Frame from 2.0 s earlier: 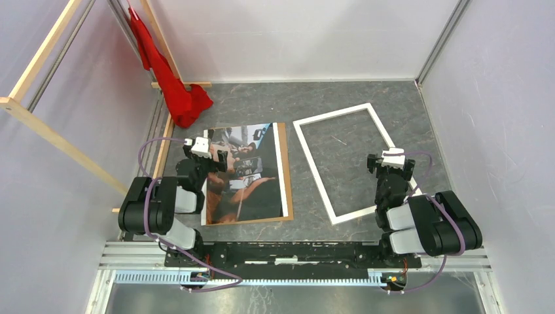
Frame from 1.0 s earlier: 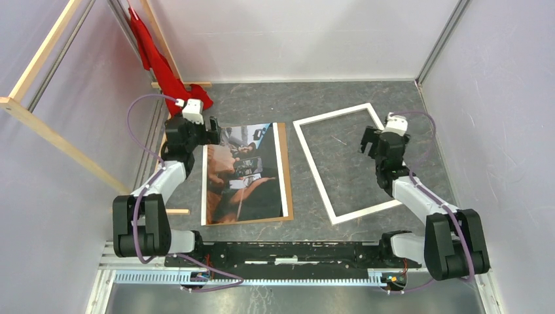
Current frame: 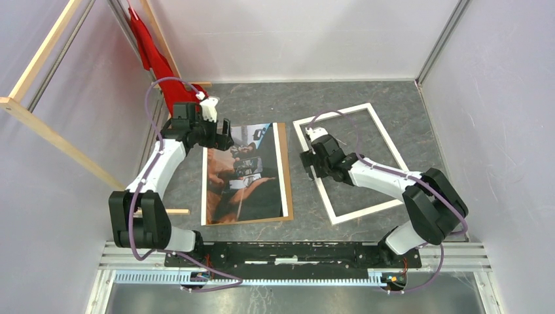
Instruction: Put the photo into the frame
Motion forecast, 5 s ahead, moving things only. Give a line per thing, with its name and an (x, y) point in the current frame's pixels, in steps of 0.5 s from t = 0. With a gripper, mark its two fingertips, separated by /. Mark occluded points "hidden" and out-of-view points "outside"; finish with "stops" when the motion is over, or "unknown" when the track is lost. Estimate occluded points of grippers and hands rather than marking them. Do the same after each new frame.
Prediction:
wooden picture frame: (355, 161) (355, 161) (344, 156) (312, 130) (306, 140) (295, 139) (299, 137) (305, 134) (319, 132) (330, 138) (333, 147)
robot's left gripper: (212, 138)/(232, 143) (211, 144)/(232, 151) (218, 148)/(238, 156) (234, 144)/(252, 155) (245, 120)/(265, 128) (252, 108)/(275, 115) (264, 101)/(287, 108) (276, 98)/(298, 106) (272, 99)/(294, 107) (250, 134)/(269, 146) (263, 137)/(279, 153)
robot's right gripper: (309, 172)/(327, 165) (314, 183)/(325, 178) (308, 175)/(312, 174) (282, 132)/(285, 132) (284, 133)/(287, 134) (281, 126)/(283, 128) (277, 115)/(291, 120) (298, 115)/(310, 114) (338, 112)/(344, 111) (369, 135)/(376, 134) (377, 148)/(382, 147)

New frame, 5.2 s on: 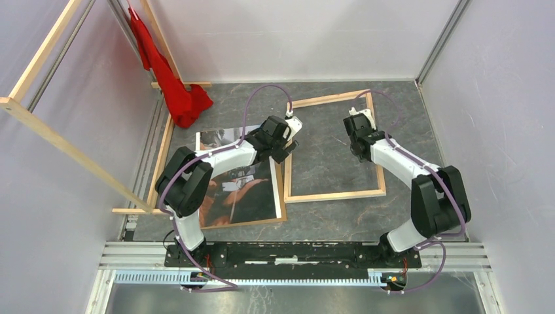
wooden picture frame: (332, 147) (333, 152) (335, 156) stops
robot's left gripper: (264, 136)/(280, 151) (266, 140)/(281, 155) (273, 140)/(288, 156) (276, 136)/(291, 152) (193, 120)/(215, 131) (169, 148)/(189, 159) (173, 153)/(192, 164) (173, 152)/(192, 162) (174, 151)/(193, 162) stops
robot's right gripper: (376, 153)/(381, 151) (376, 160)/(381, 158) (375, 166)/(387, 164) (359, 151)/(383, 152) (281, 149)/(302, 144) (265, 166)/(284, 161) (267, 162)/(284, 159) (264, 152)/(280, 150) (257, 152)/(273, 147) (253, 153)/(269, 146) (270, 136)/(288, 133)

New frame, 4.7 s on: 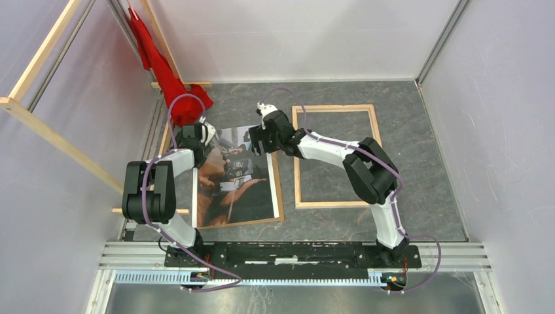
clear plastic sheet: (235, 175) (235, 175) (235, 175) (235, 175) (235, 175) (235, 175) (235, 175) (235, 175) (245, 165) (284, 155) (327, 155)
robot's left gripper: (175, 151)/(193, 161) (177, 147)/(195, 157) (179, 144)/(196, 154) (179, 143)/(197, 153) (179, 143)/(197, 153) (179, 143)/(197, 153) (179, 143)/(197, 153) (179, 143)/(197, 153) (179, 143)/(197, 153) (190, 133)/(209, 146) (231, 139)/(244, 156)
robot's right gripper: (255, 148)/(272, 142) (269, 139)/(286, 137) (261, 133)/(277, 132) (260, 134)/(276, 133) (256, 130)/(272, 127) (256, 130)/(268, 128) (260, 131)/(268, 132) (267, 148)/(273, 150) (269, 150)/(269, 150) (314, 105)/(314, 105) (344, 126)/(344, 127)

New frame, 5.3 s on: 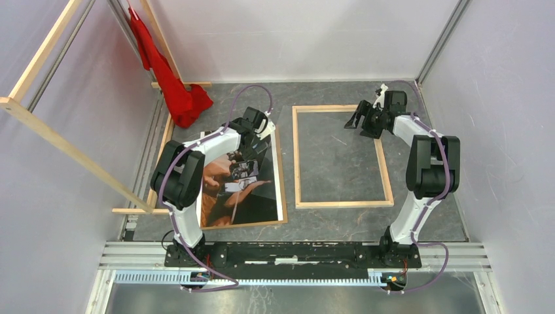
wooden picture frame: (339, 156) (339, 156) (339, 156) (339, 156) (339, 157) (339, 158) (339, 158) (338, 158) (334, 160) (327, 163) (327, 163)
clear plastic sheet: (336, 156) (336, 156) (336, 156) (336, 156) (331, 154) (320, 148) (361, 123) (357, 127) (358, 126) (357, 120) (324, 111)
robot's left gripper: (231, 136)/(244, 154) (231, 138)/(244, 155) (232, 137)/(245, 154) (234, 137)/(247, 154) (238, 136)/(250, 154) (239, 134)/(251, 152) (262, 128)/(278, 144) (285, 153)/(300, 167) (286, 163)/(294, 172) (276, 161)/(288, 176) (245, 123)/(264, 138)
robot's right gripper: (346, 127)/(360, 134) (343, 158)/(360, 168) (329, 170)/(343, 178) (324, 177)/(333, 187) (325, 180)/(328, 188) (328, 158)/(328, 158) (370, 123)/(370, 123) (376, 116)/(376, 116) (377, 117)/(377, 117) (378, 113)/(378, 113) (338, 86)/(338, 86)

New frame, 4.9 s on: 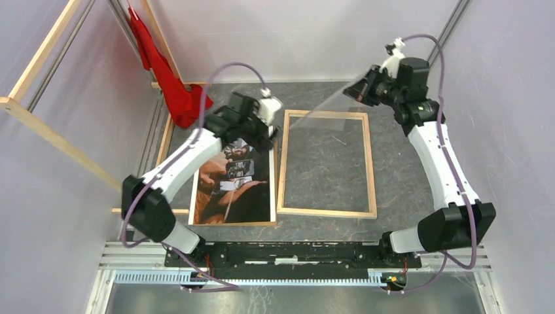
clear plastic sheet: (329, 108) (293, 135) (308, 149) (317, 154) (322, 155) (324, 155) (325, 153) (325, 151) (323, 149) stops
robot's left gripper: (255, 131)/(272, 147) (217, 134)/(237, 144) (218, 140)/(238, 151) (231, 144)/(249, 157) (234, 145)/(252, 158) (234, 145)/(252, 159) (236, 145)/(253, 159) (236, 145)/(254, 160) (253, 151)/(268, 167) stops
robot's right gripper: (345, 91)/(345, 91) (321, 139)/(321, 139) (340, 164)/(340, 164) (348, 169)/(348, 169) (355, 171)/(355, 171) (357, 171)/(357, 171) (359, 166)/(359, 166) (358, 166)/(358, 166) (353, 164)/(353, 164) (348, 159)/(348, 159) (345, 152)/(345, 152)

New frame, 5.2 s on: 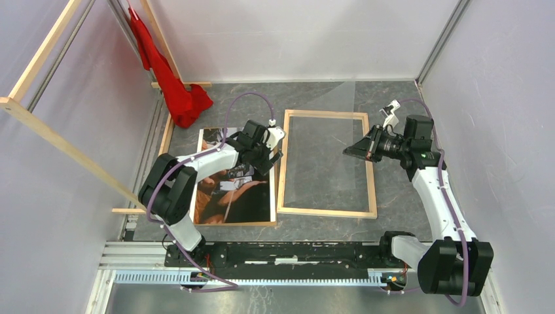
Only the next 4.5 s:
clear plastic sheet: (321, 145) (321, 141) (314, 149) (308, 162) (305, 174) (305, 175) (305, 175) (304, 175) (302, 173) (300, 171)
robot's left gripper: (254, 152)/(269, 167) (253, 153)/(268, 168) (238, 140)/(256, 153) (238, 141)/(255, 154) (240, 142)/(257, 155) (240, 146)/(257, 159) (243, 150)/(260, 164) stops
robot's right gripper: (344, 150)/(344, 150) (343, 143)/(343, 143) (334, 144)/(334, 144) (334, 169)/(335, 169) (336, 191)/(348, 194) (333, 194)/(345, 199) (329, 190)/(336, 196) (329, 188)/(334, 193) (330, 182)/(333, 185) (325, 178)/(326, 180)

